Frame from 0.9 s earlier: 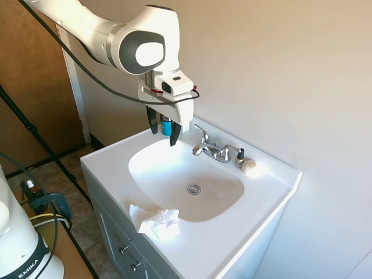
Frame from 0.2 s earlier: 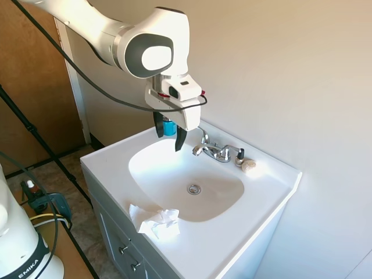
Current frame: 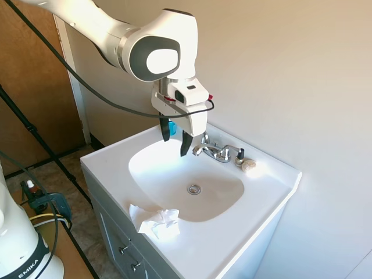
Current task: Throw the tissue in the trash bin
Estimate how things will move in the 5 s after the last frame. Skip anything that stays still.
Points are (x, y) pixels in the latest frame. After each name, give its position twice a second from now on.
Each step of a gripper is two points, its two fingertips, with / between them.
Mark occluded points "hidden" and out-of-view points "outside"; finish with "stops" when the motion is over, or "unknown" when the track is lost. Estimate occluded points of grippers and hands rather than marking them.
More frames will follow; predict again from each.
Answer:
crumpled white tissue: (155, 221) (155, 221) (155, 221) (155, 221) (155, 222) (155, 223) (157, 226) (159, 225) (156, 185) (148, 142) (120, 118)
gripper: (185, 156)/(169, 141) (196, 186)/(180, 168) (190, 217)/(173, 197) (184, 229)/(167, 208) (182, 234)/(164, 214) (181, 239)/(164, 219) (177, 233)/(168, 223) (174, 229)/(171, 225) (173, 196)/(173, 196) (157, 136)/(157, 136) (128, 112)/(128, 112)

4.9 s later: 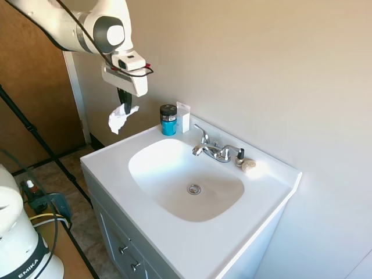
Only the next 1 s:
gripper: (131, 114)/(131, 114) (121, 115)/(121, 115) (124, 122)/(124, 122)

